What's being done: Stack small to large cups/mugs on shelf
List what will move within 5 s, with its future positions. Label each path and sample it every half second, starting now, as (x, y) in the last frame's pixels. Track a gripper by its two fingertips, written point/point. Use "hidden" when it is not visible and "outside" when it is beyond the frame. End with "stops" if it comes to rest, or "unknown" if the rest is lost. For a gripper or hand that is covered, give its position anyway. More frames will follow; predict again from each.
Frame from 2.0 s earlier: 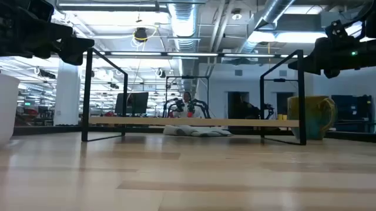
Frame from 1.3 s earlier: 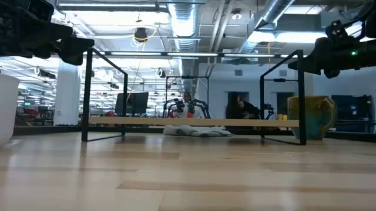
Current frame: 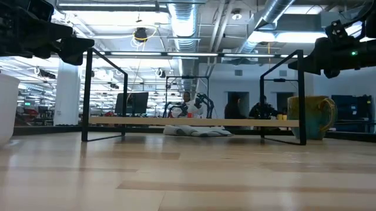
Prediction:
robot's left gripper: (93, 41)/(72, 31) (93, 41)/(72, 31) (93, 41)/(72, 31) (93, 41)/(72, 31) (97, 45)/(80, 36) (97, 48)/(81, 38) (97, 49)/(82, 37) (97, 49)/(82, 37) (97, 49)/(82, 37) (97, 49)/(82, 37) (99, 48)/(85, 38)
robot's right gripper: (289, 66)/(289, 67) (289, 66)/(289, 67) (289, 66)/(289, 66) (289, 66)/(289, 66) (289, 66)/(289, 66) (289, 64)/(289, 65) (289, 63)/(289, 64) (289, 63)/(289, 64) (291, 41)/(291, 42) (290, 43)/(291, 44) (291, 27)/(291, 27)

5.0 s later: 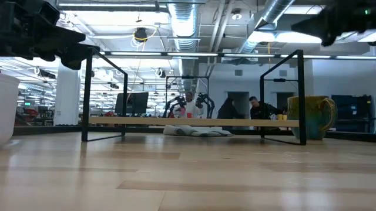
robot's right gripper: (291, 27)/(291, 27) (290, 21)/(290, 22) (319, 46)/(319, 46) (314, 56)/(316, 56) (309, 58)/(312, 58) (311, 67)/(315, 66) (304, 81)/(309, 81) (319, 98)/(324, 98) (310, 100)/(315, 100) (304, 107)/(308, 107) (306, 109)/(307, 109)

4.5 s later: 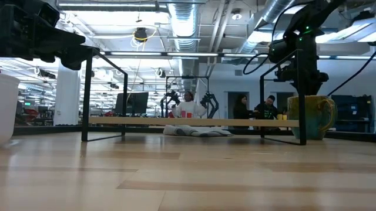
green and ochre glazed mug: (311, 118) (309, 117) (308, 116) (305, 100) (288, 72) (269, 50) (253, 55) (240, 76) (238, 82) (236, 88) (236, 89)
robot's right gripper: (304, 107)/(308, 107) (306, 109)/(307, 109) (310, 107)/(311, 107) (309, 91)/(310, 91) (291, 62)/(292, 62) (278, 43)/(279, 44) (251, 42)/(252, 42) (243, 69)/(244, 69) (241, 81)/(242, 81) stops

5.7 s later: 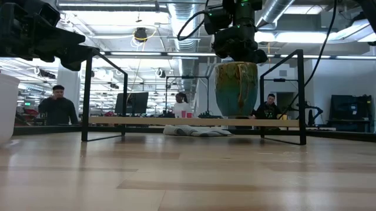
robot's right gripper: (241, 81)/(243, 82) (241, 81)/(243, 82) (241, 80)/(243, 82) (240, 80)/(243, 81) (240, 80)/(243, 81) (239, 79)/(243, 81) (238, 78)/(244, 82) (238, 78)/(246, 83) (243, 79)/(251, 83) (238, 70)/(246, 75) (229, 29)/(235, 35)

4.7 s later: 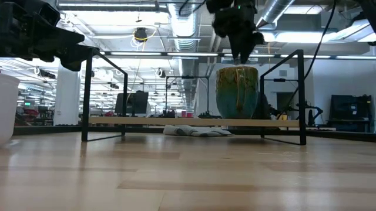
robot's right gripper: (235, 59)/(242, 64) (242, 7)/(248, 14) outside (348, 20)/(328, 31) outside outside outside outside outside outside outside

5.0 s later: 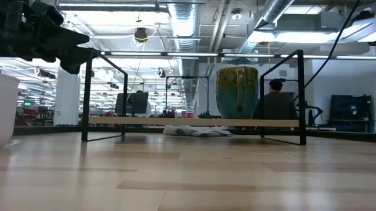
black rounded cup: hidden hidden hidden hidden hidden hidden hidden (257, 10) (207, 29) (191, 48) (179, 66)
robot's right gripper: outside outside outside outside outside outside (374, 5)/(370, 8) (252, 18)/(251, 19) (205, 43)/(205, 43) (183, 46)/(183, 47) (182, 70)/(183, 71)

